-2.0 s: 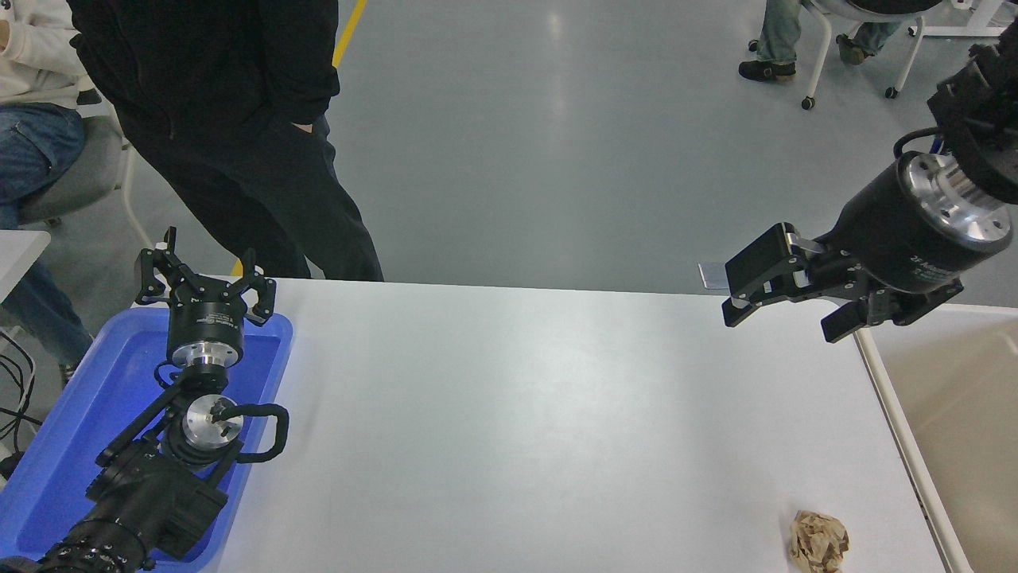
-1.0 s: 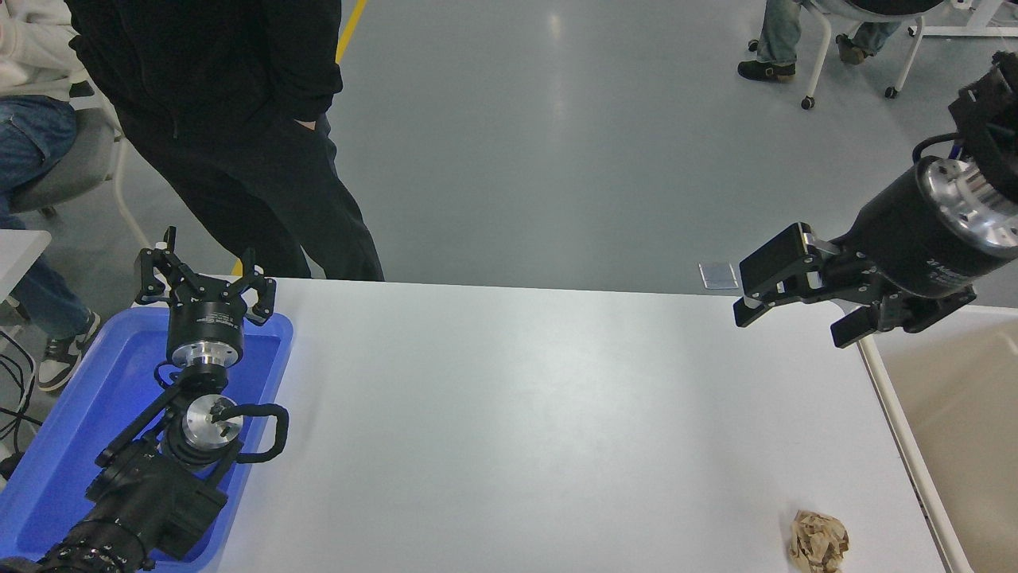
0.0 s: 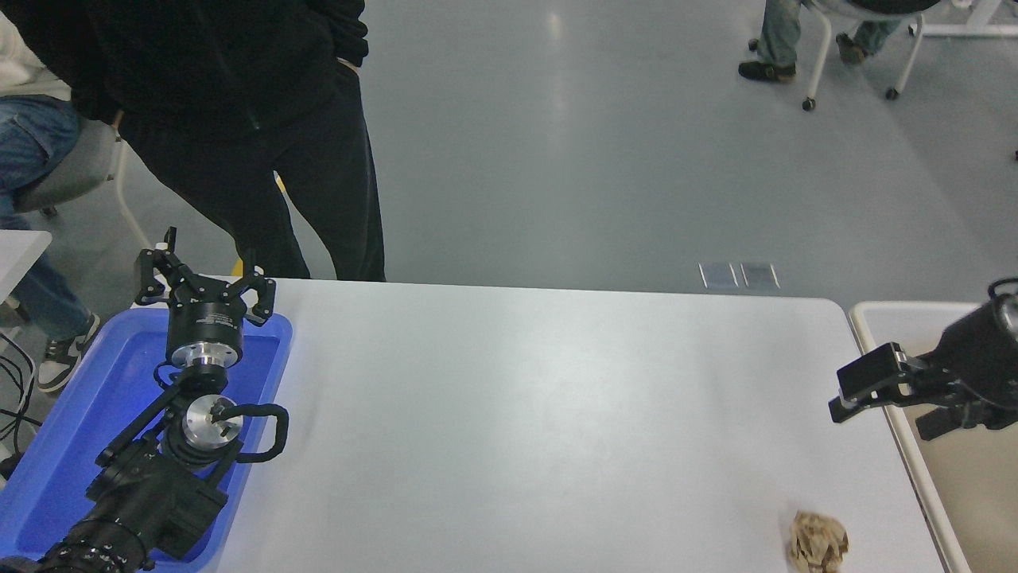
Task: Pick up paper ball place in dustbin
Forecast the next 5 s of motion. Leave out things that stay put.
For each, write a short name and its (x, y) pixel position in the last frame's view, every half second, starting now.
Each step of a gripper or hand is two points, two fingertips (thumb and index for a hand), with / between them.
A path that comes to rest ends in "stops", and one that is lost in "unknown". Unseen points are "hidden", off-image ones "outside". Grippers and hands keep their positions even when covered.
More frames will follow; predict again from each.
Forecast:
crumpled brown paper ball: (819, 543) (819, 543) (819, 543) (819, 543) (819, 543) (818, 543) (807, 533) (817, 524) (846, 484) (925, 394) (962, 314)
right gripper: (835, 414)/(923, 430) (845, 478)/(927, 493) (828, 501)/(906, 518) (796, 518)/(870, 535) (777, 526)/(848, 543) (770, 530)/(838, 546) (790, 530)/(806, 537) (804, 521)/(816, 527) (838, 483)/(849, 489) (917, 396)/(930, 402) (955, 317)/(969, 323)

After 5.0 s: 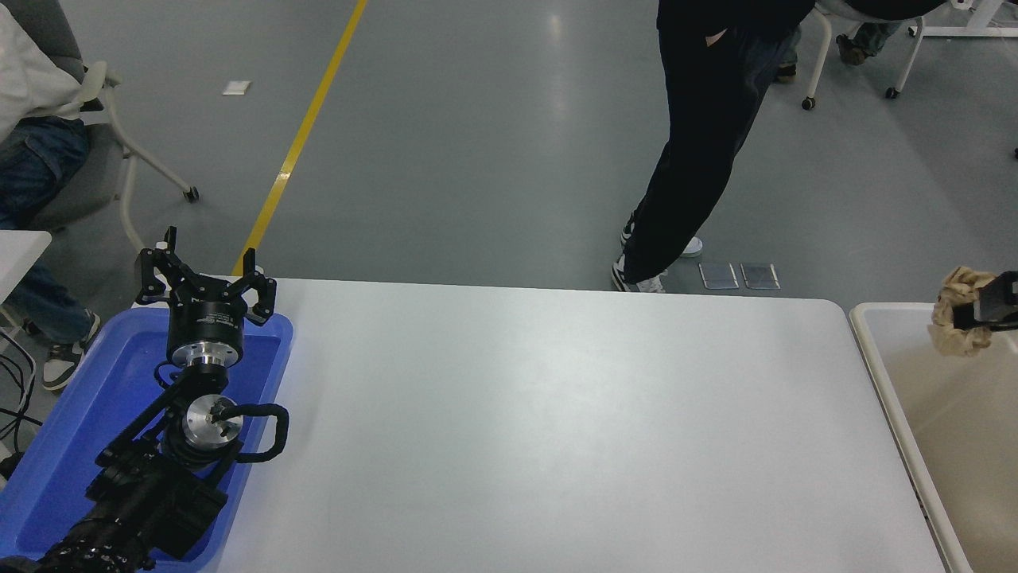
crumpled brown paper ball: (962, 312) hidden hidden hidden hidden hidden (1016, 433) (1015, 449) hidden hidden hidden
right gripper: (956, 315)/(970, 322) outside outside outside outside outside outside outside outside (983, 345)/(985, 413) (897, 272)/(920, 335)

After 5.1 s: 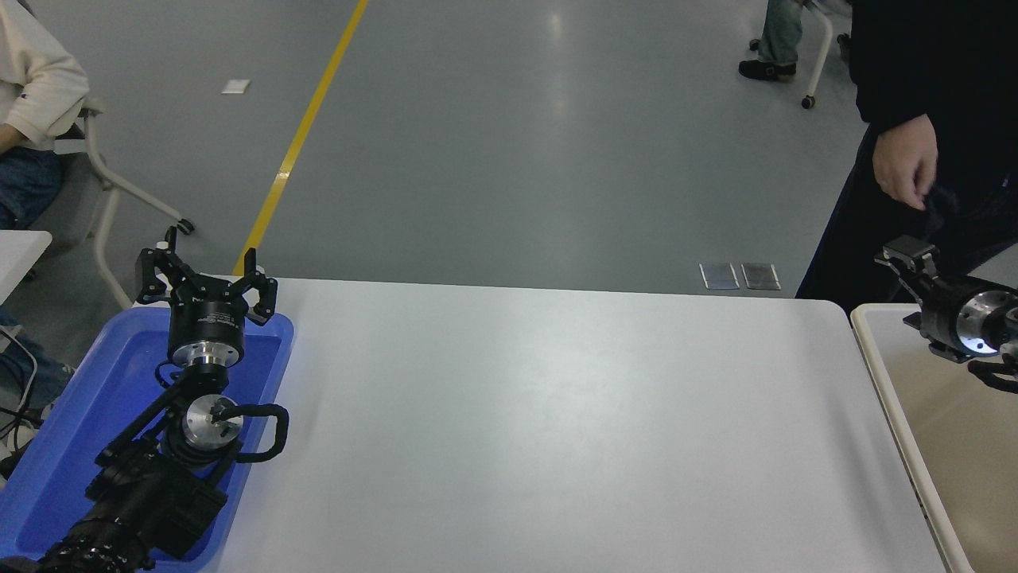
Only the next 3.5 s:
right gripper: (880, 258)/(907, 320) (817, 228)/(851, 285) (743, 186)/(751, 252) (742, 171)/(723, 240) (763, 185)/(727, 248) (782, 215)/(736, 269) (784, 215)/(735, 267) (780, 212)/(729, 263)
human hand: (921, 194)/(921, 209) (960, 410)/(946, 421) outside outside outside outside outside (794, 191)/(781, 185)

